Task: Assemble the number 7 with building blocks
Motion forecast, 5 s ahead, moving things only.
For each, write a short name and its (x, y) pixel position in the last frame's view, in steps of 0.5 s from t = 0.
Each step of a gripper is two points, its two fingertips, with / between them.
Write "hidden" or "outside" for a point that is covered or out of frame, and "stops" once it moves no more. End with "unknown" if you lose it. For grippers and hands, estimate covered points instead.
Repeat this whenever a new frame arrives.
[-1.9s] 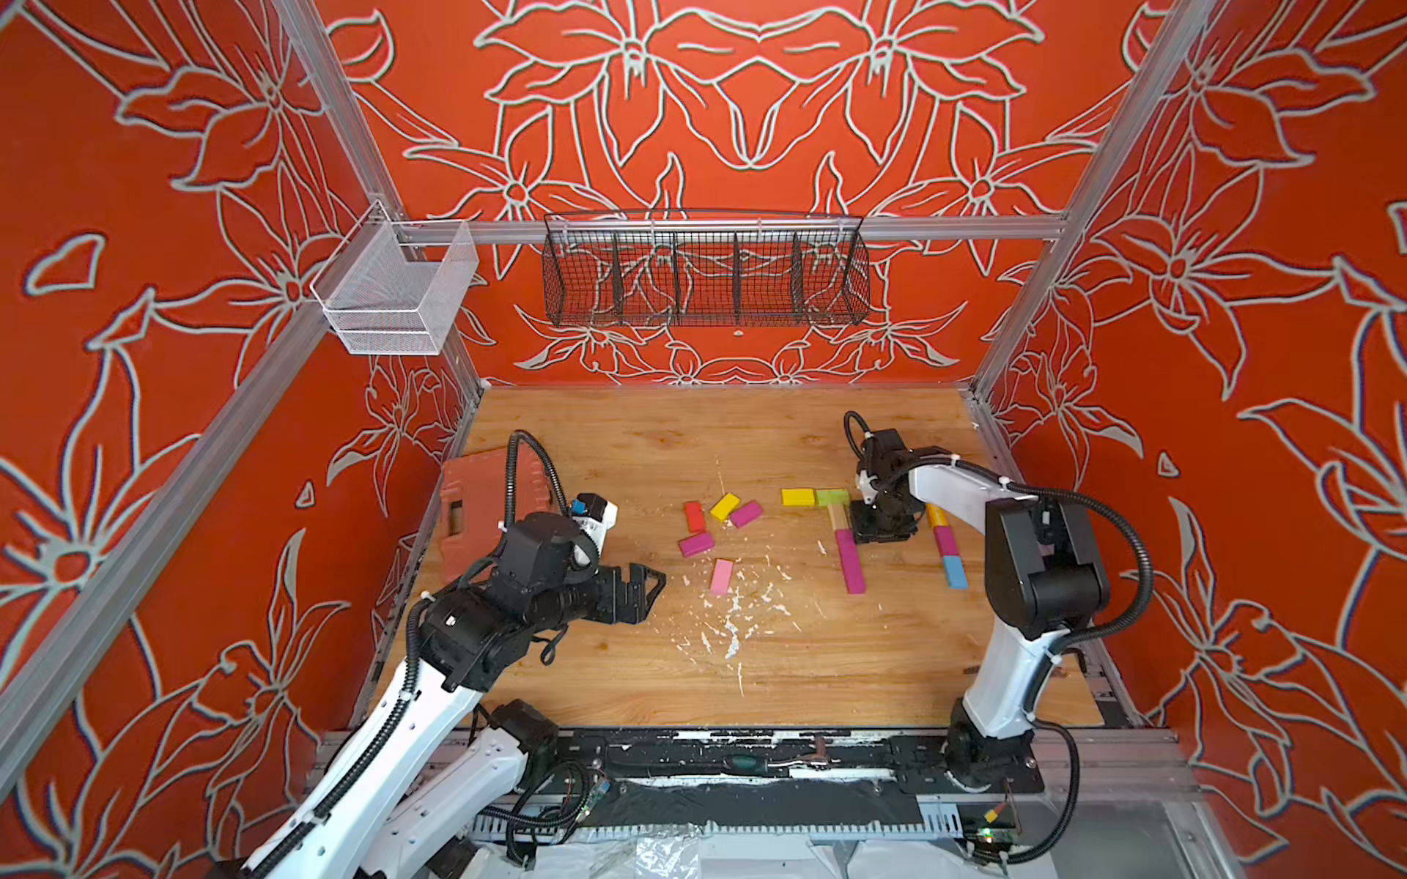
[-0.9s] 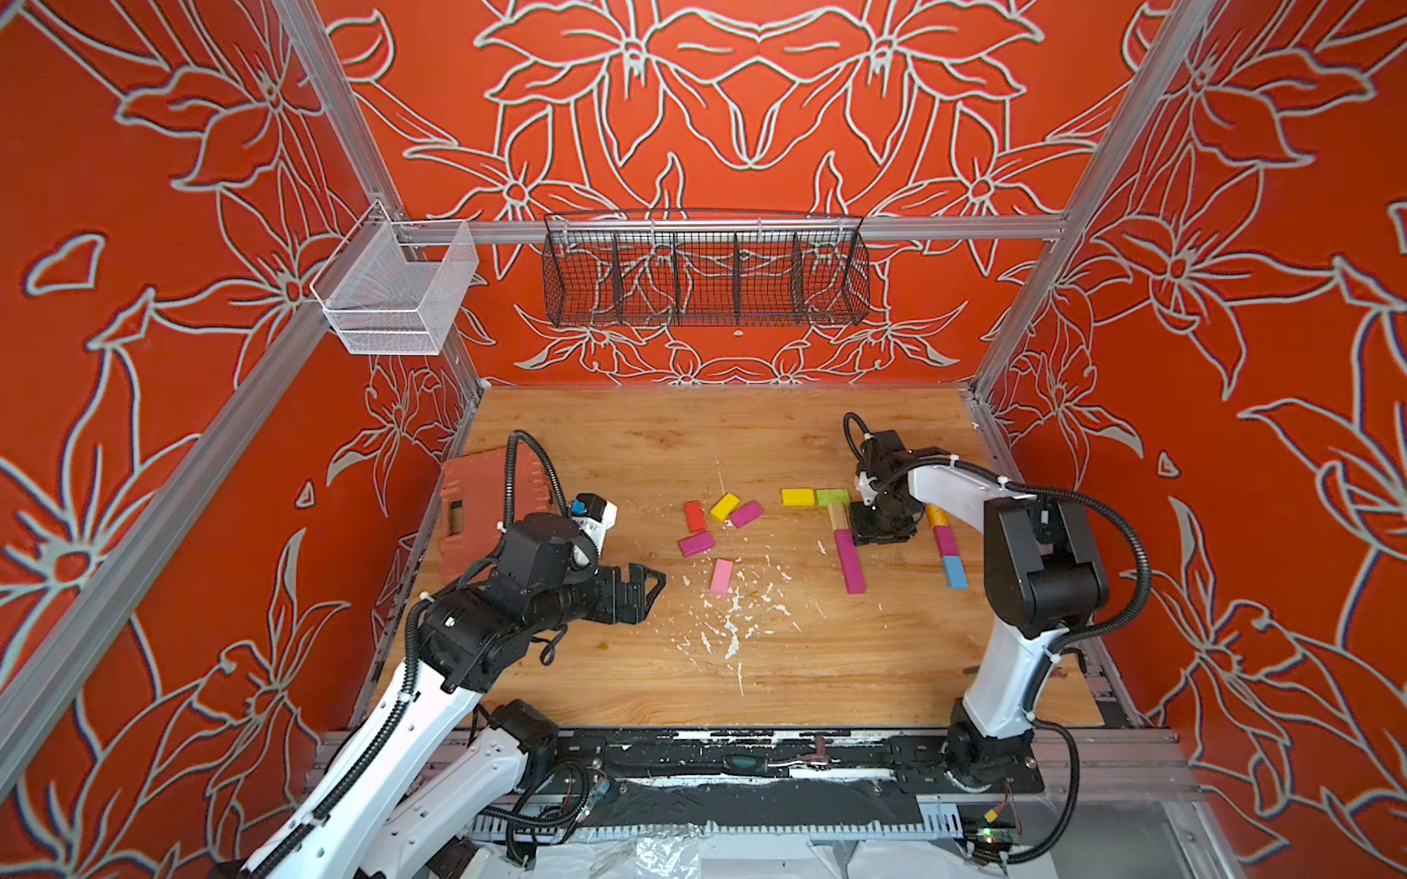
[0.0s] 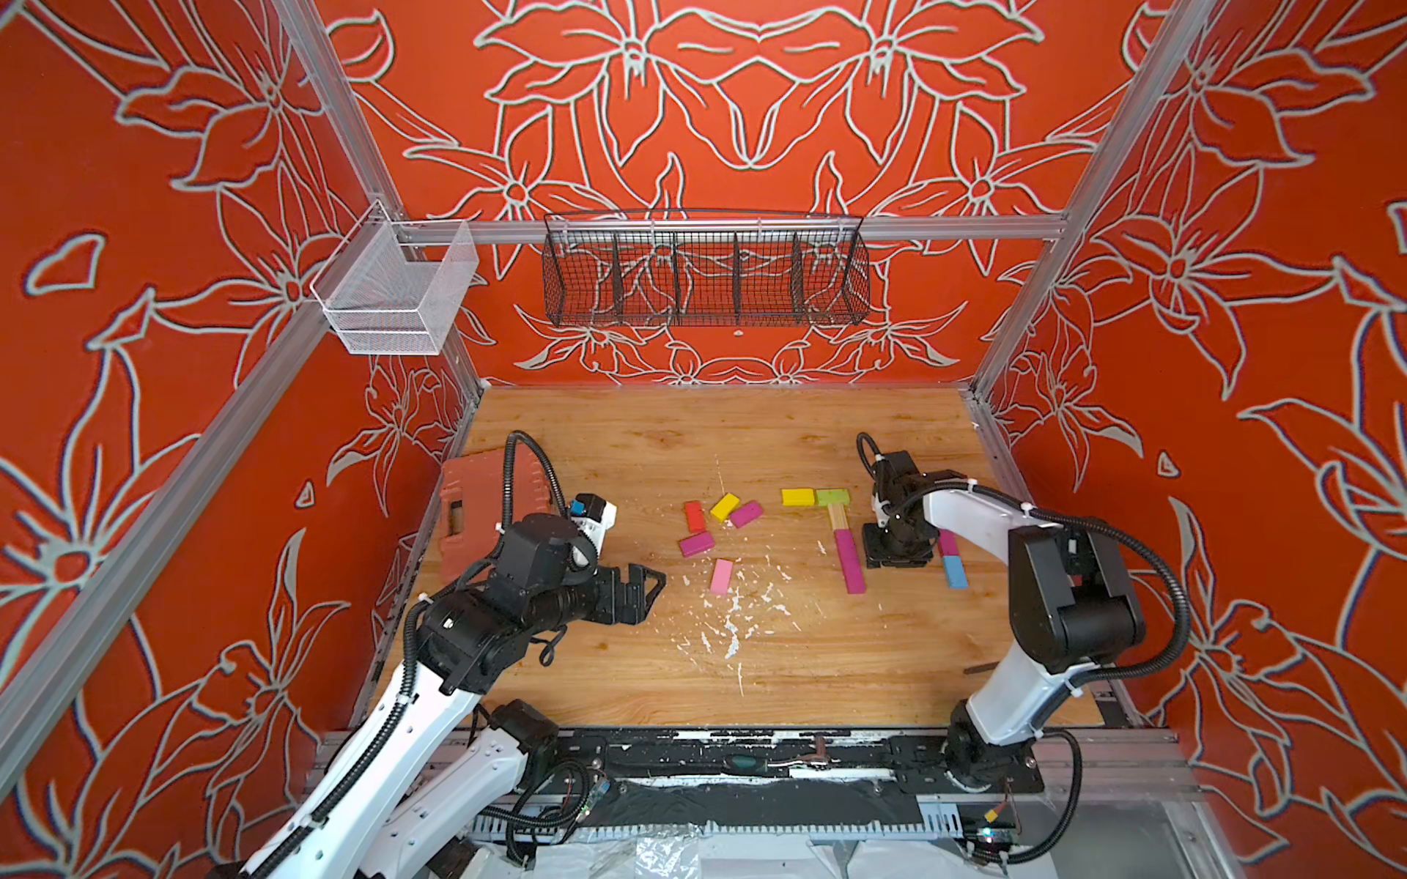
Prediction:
right gripper: (868, 565)/(917, 565) (855, 499)/(890, 501) (851, 497)/(884, 499) (848, 497)/(881, 499) (846, 497)/(879, 499) (846, 497)/(879, 499) (845, 498)/(878, 499) (844, 499)/(877, 499) (842, 499)/(875, 499) (831, 495)/(859, 495) (767, 510)/(785, 521)

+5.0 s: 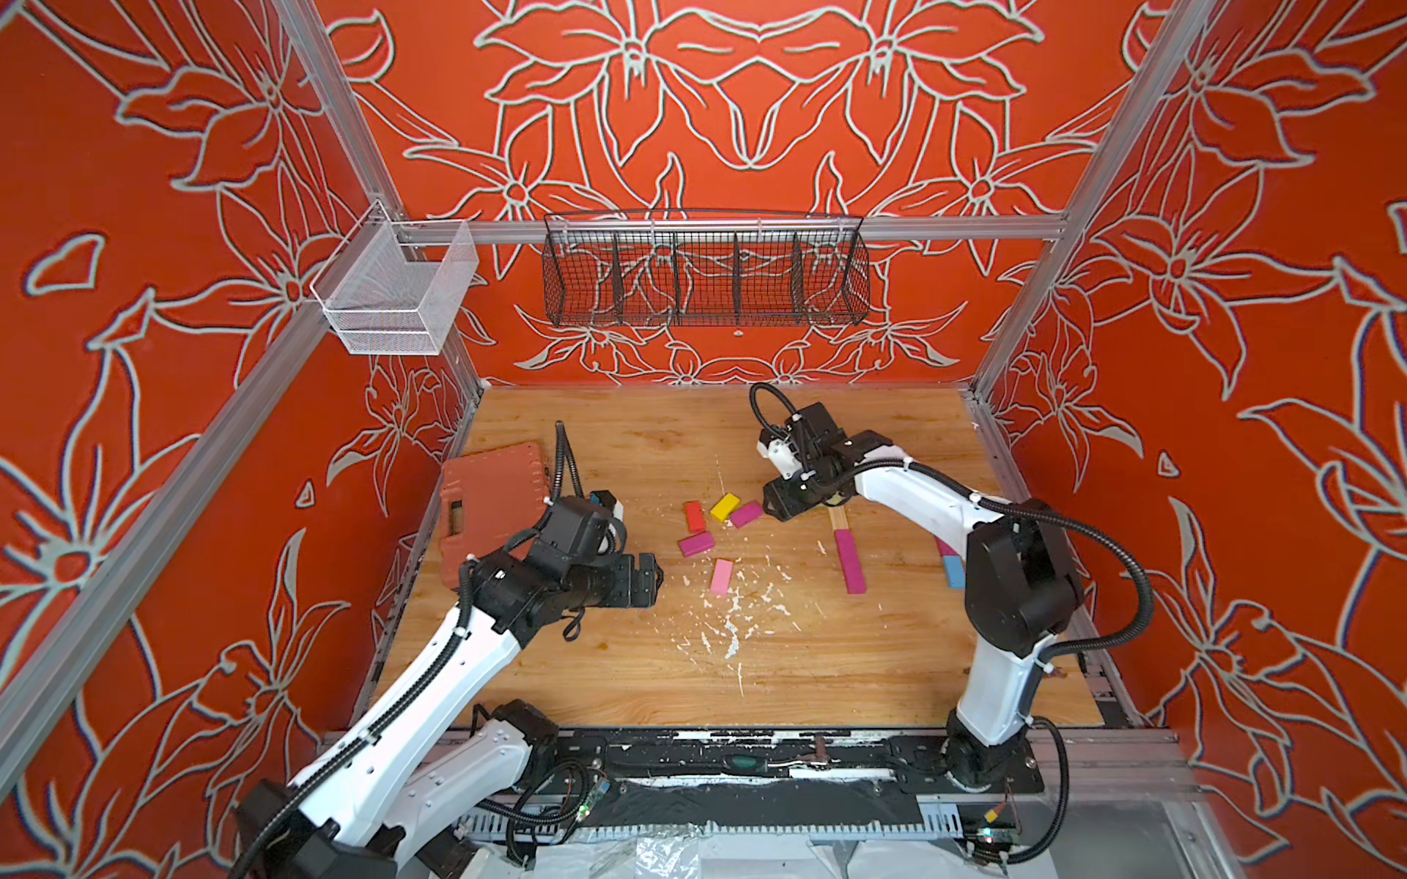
red block: (695, 516) (695, 516) (695, 516) (695, 516) (674, 513) (648, 508) (663, 500) (668, 499) stops
left gripper: (653, 602)/(664, 569) (684, 562)/(691, 533) (676, 527)/(713, 518) (673, 521)/(711, 518) (653, 518)/(691, 510) (629, 514)/(666, 499) (643, 509)/(677, 484) (650, 490)/(697, 455) (650, 481)/(699, 459) (648, 495)/(699, 473) (640, 511)/(693, 487)
right gripper: (767, 510)/(785, 521) (747, 510)/(763, 521) (761, 519)/(778, 533) (769, 523)/(788, 538) (768, 523)/(788, 538) (767, 523)/(787, 538) (765, 527)/(785, 542) (763, 531)/(783, 546) (761, 531)/(781, 547) (747, 529)/(767, 543) (731, 523)/(749, 534)

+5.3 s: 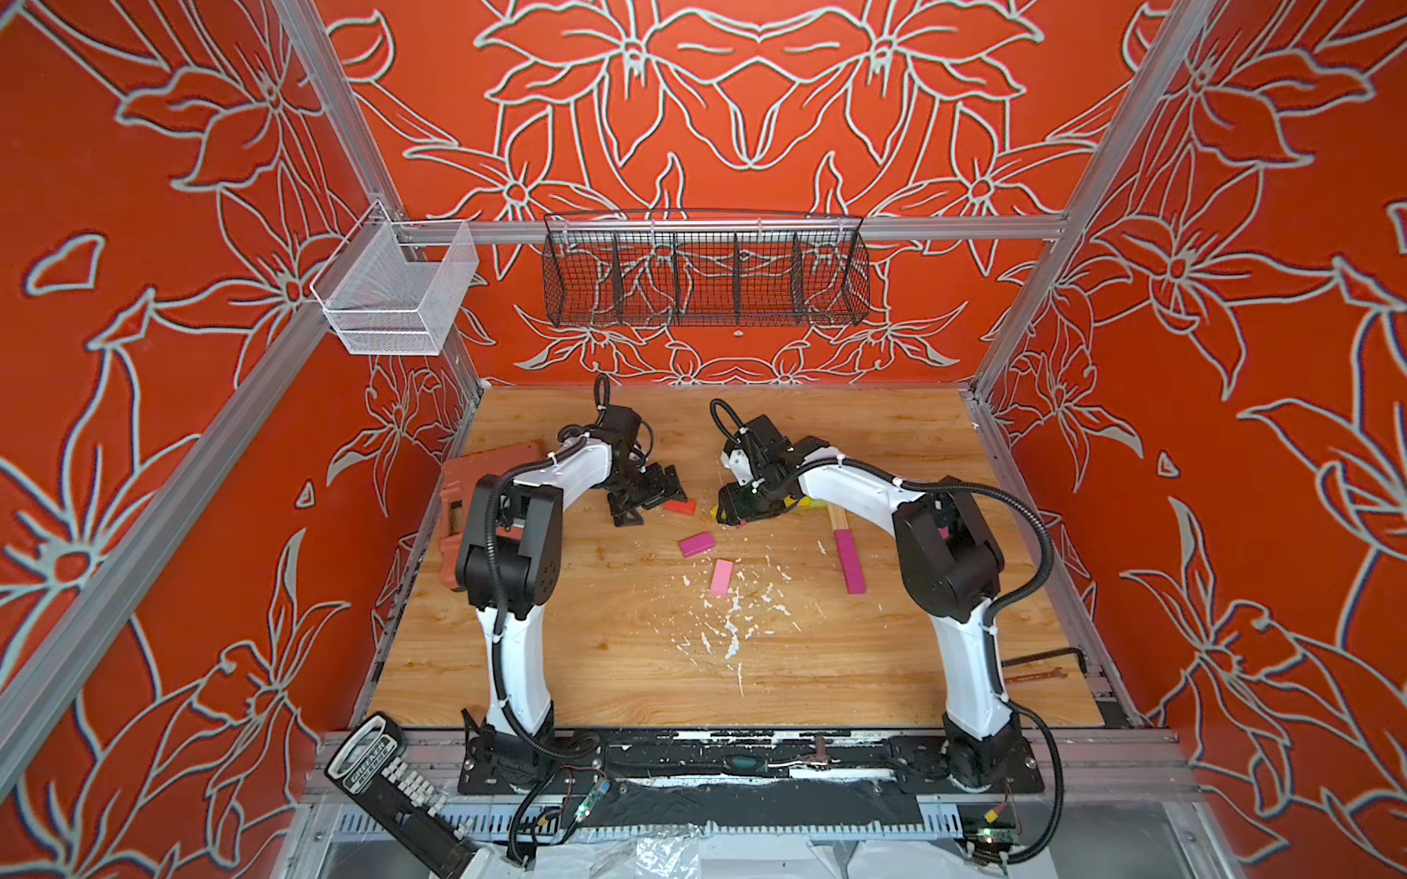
left gripper: (631, 523)/(684, 497) (613, 527)/(668, 497) (609, 530)/(665, 497) (607, 530)/(664, 497) stops
right gripper: (719, 516)/(734, 525) (714, 510)/(730, 519) (709, 504)/(723, 517) (707, 500)/(720, 514) (705, 503)/(718, 514) (690, 516)/(703, 529) (681, 516)/(694, 530) (681, 511)/(694, 524) (686, 505)/(699, 517) (695, 497)/(709, 506) (703, 488)/(723, 492)

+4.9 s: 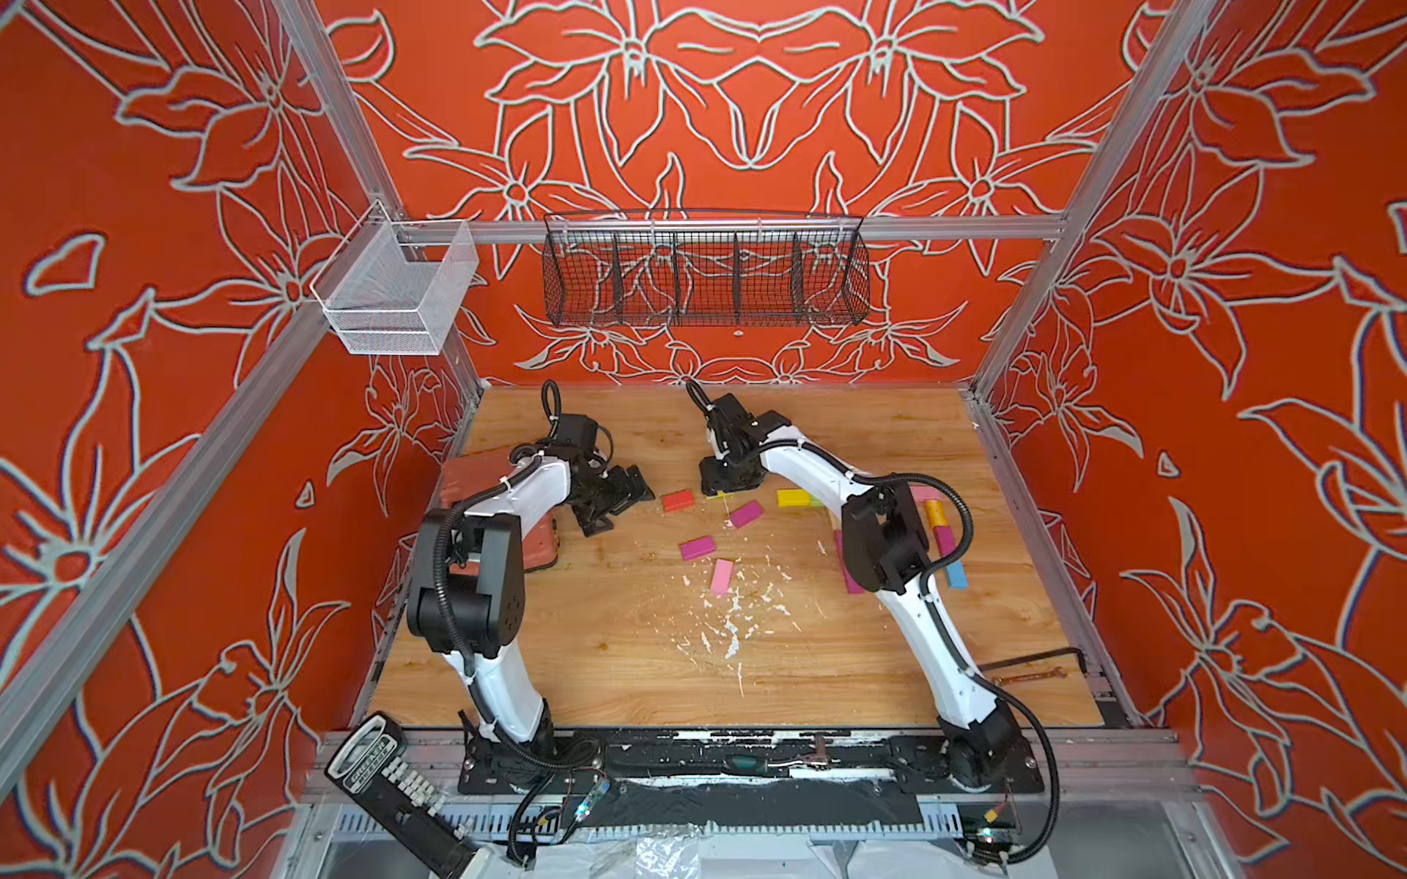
left gripper: (600, 530)/(653, 494) (607, 525)/(657, 490) (617, 517)/(668, 486) (636, 510)/(685, 482) (648, 507)/(697, 479) (648, 505)/(699, 477) (648, 503)/(699, 475) (644, 505)/(695, 476) (625, 515)/(676, 486) (620, 527)/(675, 497) (627, 533)/(683, 507)
right gripper: (703, 488)/(723, 492) (699, 488)/(721, 492) (722, 486)/(744, 488) (734, 484)/(756, 486) (725, 488)/(746, 489) (721, 489)/(741, 494) (723, 499)/(743, 503) (725, 501)/(743, 507) (730, 510)/(745, 521) (726, 515)/(741, 527) (717, 528)/(732, 541)

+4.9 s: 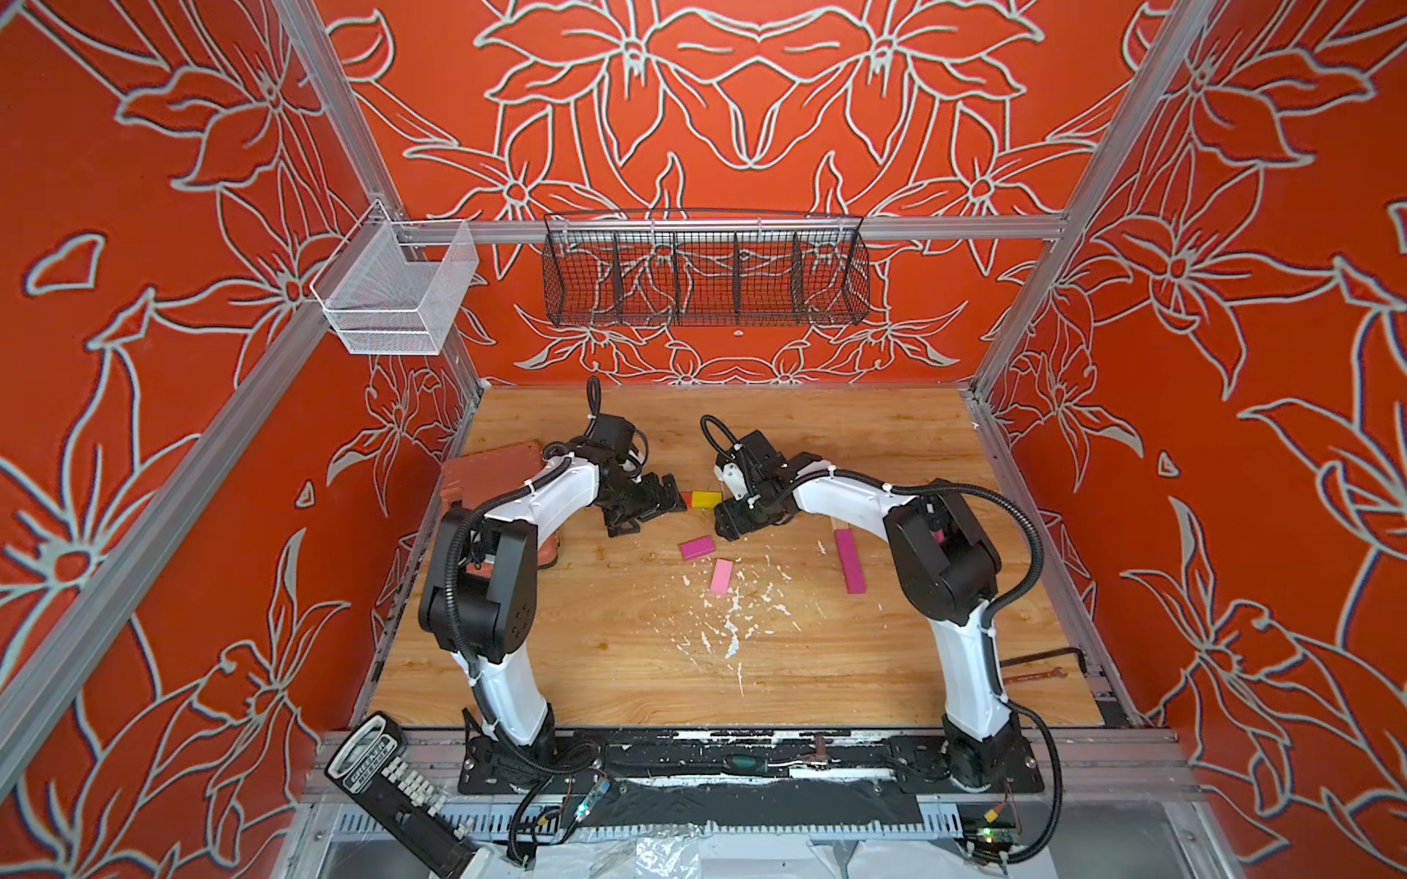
magenta block: (697, 547) (697, 547) (686, 554) (684, 557) (695, 576) (710, 591) stops
left gripper: (629, 532)/(684, 505) (622, 538)/(679, 512) (602, 554)/(662, 525) (577, 563)/(637, 527) (567, 567)/(627, 527) (572, 565)/(631, 527) (572, 565)/(633, 525) (565, 569)/(627, 527) (558, 574)/(622, 530) (571, 577)/(636, 536) (603, 584)/(665, 552)
right gripper: (717, 527)/(732, 541) (717, 530)/(732, 543) (703, 545)/(721, 558) (678, 543)/(696, 555) (682, 563)/(701, 576) (695, 563)/(714, 576) (690, 543)/(710, 556) (682, 534)/(701, 547) (668, 538)/(688, 549) (687, 541)/(707, 552) (712, 521)/(731, 534)

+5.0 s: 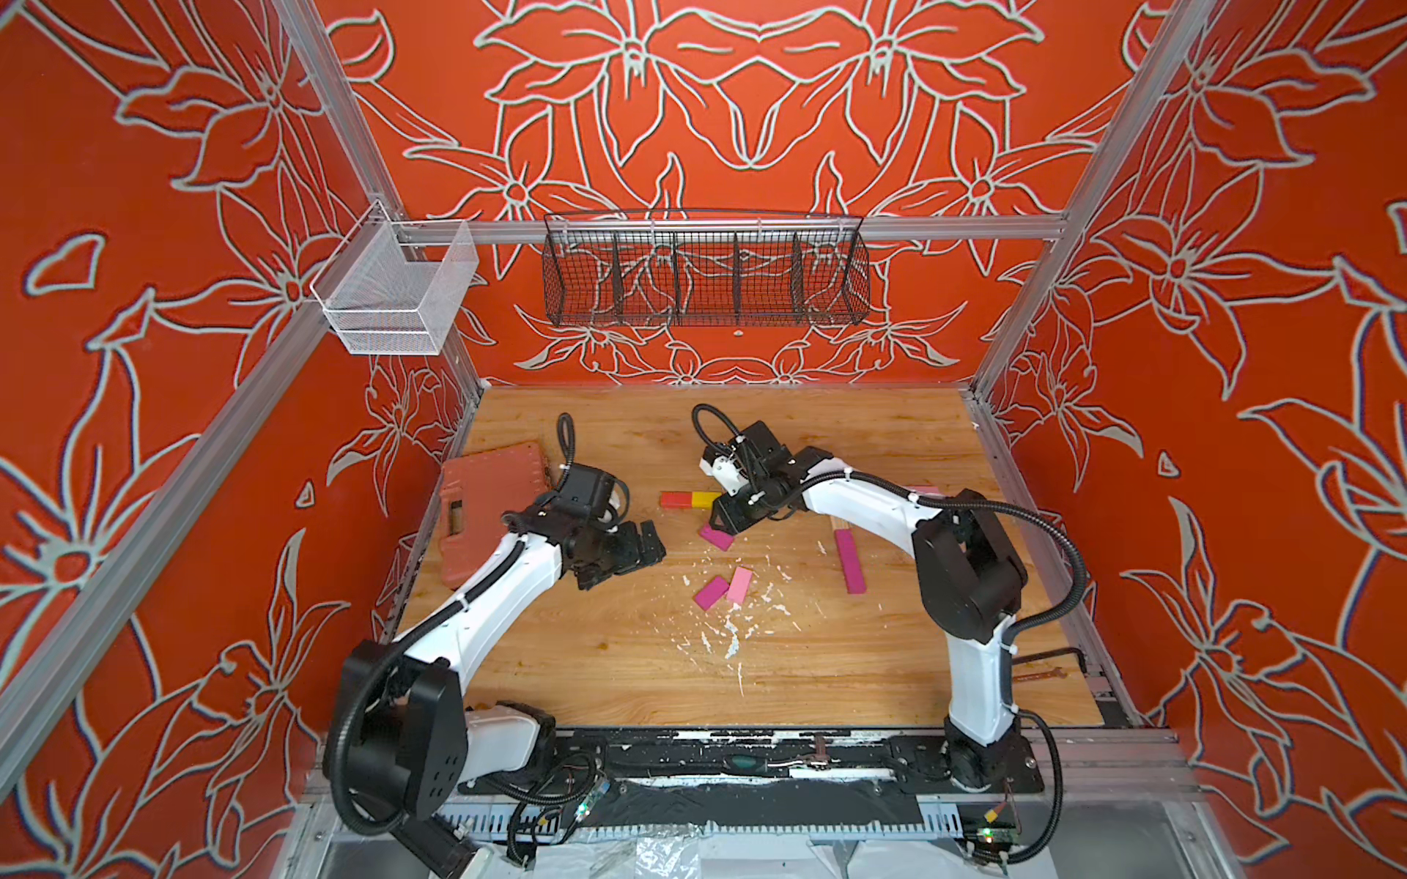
left gripper: (600, 585)/(664, 552) (635, 576)/(685, 556) (648, 561)/(694, 546) (659, 556)/(707, 547) (668, 547)/(717, 547) (688, 541)/(725, 541) (693, 538)/(730, 536) (695, 533)/(733, 533) stops
right gripper: (710, 521)/(730, 534) (731, 527)/(746, 540) (724, 534)/(739, 547) (721, 538)/(739, 551) (752, 527)/(767, 541) (774, 516)/(789, 532) (787, 521)/(805, 538) stops

